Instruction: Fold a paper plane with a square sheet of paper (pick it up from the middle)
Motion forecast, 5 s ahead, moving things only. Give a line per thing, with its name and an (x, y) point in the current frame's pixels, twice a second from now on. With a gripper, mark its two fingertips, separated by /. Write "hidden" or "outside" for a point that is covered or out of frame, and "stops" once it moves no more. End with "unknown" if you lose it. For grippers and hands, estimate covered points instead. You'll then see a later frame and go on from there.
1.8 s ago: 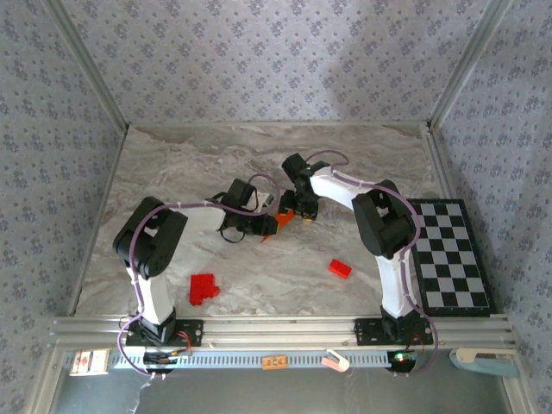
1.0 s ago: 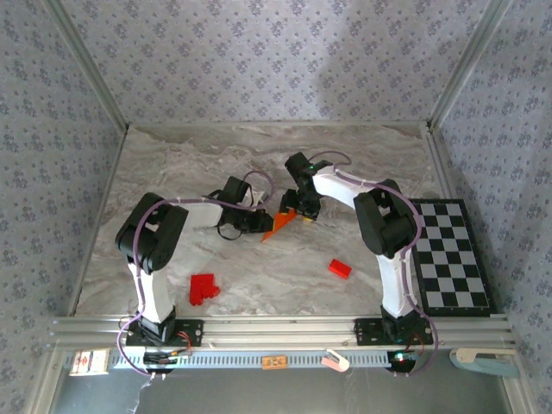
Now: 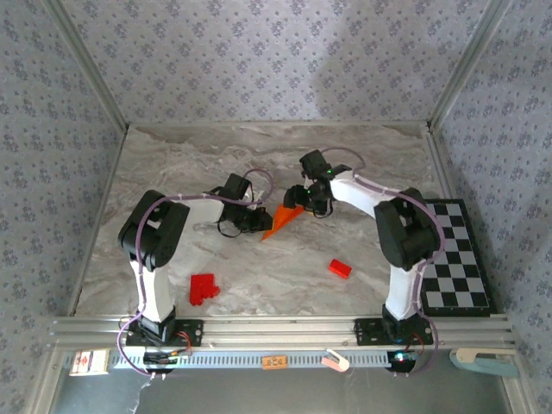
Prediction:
robot's left gripper: (271, 229)/(273, 229) (271, 229)/(273, 229) (271, 229)/(273, 229) (271, 230)/(273, 229) (271, 230)/(273, 229) (271, 229)/(273, 229) (261, 216)/(269, 214) (276, 226)/(278, 224) (276, 230)/(278, 229) (274, 233)/(276, 232) (273, 237)/(274, 236)
robot's right gripper: (289, 206)/(307, 211) (281, 207)/(286, 208) (278, 216)/(281, 217) stops

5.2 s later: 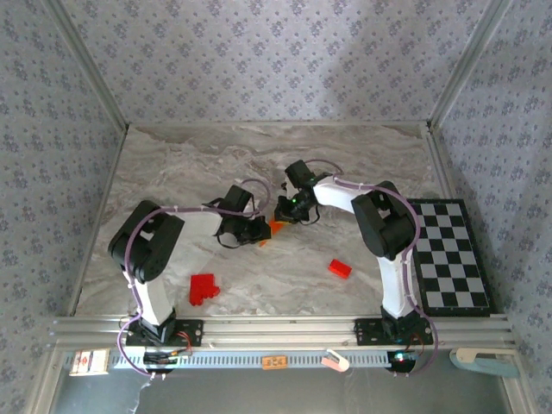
robot's left gripper: (269, 239)/(270, 239) (255, 247)/(257, 247) (269, 232)/(270, 232) (272, 234)/(273, 234) (272, 235)/(272, 235) (272, 235)/(272, 235) (276, 225)/(278, 225) (277, 227)/(277, 227) (277, 227)/(277, 227) (271, 206)/(279, 203) (209, 203)/(232, 196)
robot's right gripper: (279, 221)/(281, 222) (278, 222)/(280, 222) (277, 221)/(280, 222) (277, 221)/(279, 221) (279, 217)/(281, 218) (288, 210)/(290, 211) (286, 210)/(288, 210) (287, 208)/(289, 209) (307, 192)/(309, 193) (308, 171)/(316, 173) (281, 197)/(300, 200)

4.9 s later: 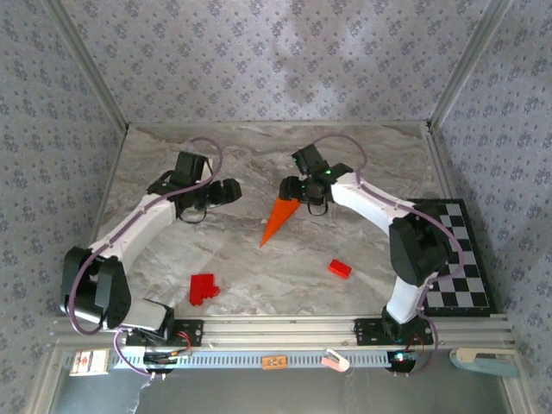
orange paper plane: (279, 216) (279, 216) (275, 210) (267, 202) (259, 193) (239, 189) (248, 206) stops
robot's left gripper: (218, 199)/(238, 193) (190, 206)/(218, 198) (189, 208)/(216, 199) (189, 208)/(217, 200) (185, 212)/(209, 198) (197, 213)/(214, 196) (224, 217)/(237, 204) (240, 208)/(252, 197) (239, 212)/(252, 201) (246, 216)/(258, 209) (248, 217)/(257, 213)
robot's right gripper: (286, 194)/(305, 197) (272, 208)/(290, 212) (281, 215)/(294, 218) (286, 216)/(288, 217) (276, 193)/(276, 193) (250, 184)/(250, 184) (257, 201)/(258, 201) stops

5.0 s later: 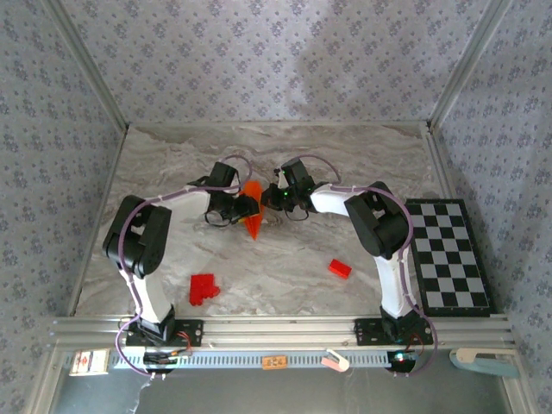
orange paper plane: (252, 207) (252, 207) (253, 209) (254, 205) (255, 193) (257, 184) (259, 184) (260, 184) (263, 180) (268, 173) (268, 171)
robot's left gripper: (248, 217)/(257, 213) (247, 218)/(256, 214) (247, 215)/(253, 213) (249, 218)/(254, 217) (250, 208)/(251, 208) (252, 189)/(253, 188) (253, 189)/(257, 189) (250, 193)/(258, 193) (250, 193)/(261, 193) (256, 183)/(269, 183) (258, 181)/(270, 180)
robot's right gripper: (261, 202)/(262, 202) (261, 202)/(262, 202) (261, 203)/(262, 203) (261, 203)/(262, 203) (265, 189)/(279, 194) (304, 181)/(328, 186) (311, 187)/(336, 191) stops

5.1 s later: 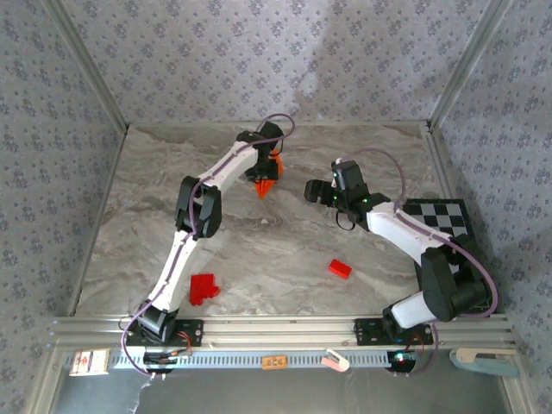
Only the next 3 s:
robot's left gripper: (258, 179)/(271, 179) (250, 155)/(269, 153) (168, 163)/(199, 151) (126, 215)/(154, 199) (145, 210)/(175, 203) (159, 205)/(188, 202) (159, 196)/(188, 194)
robot's right gripper: (311, 188)/(335, 193) (313, 186)/(339, 191) (341, 164)/(375, 167) (379, 199)/(411, 208) (371, 204)/(403, 206) (359, 205)/(388, 202) (364, 197)/(393, 196)

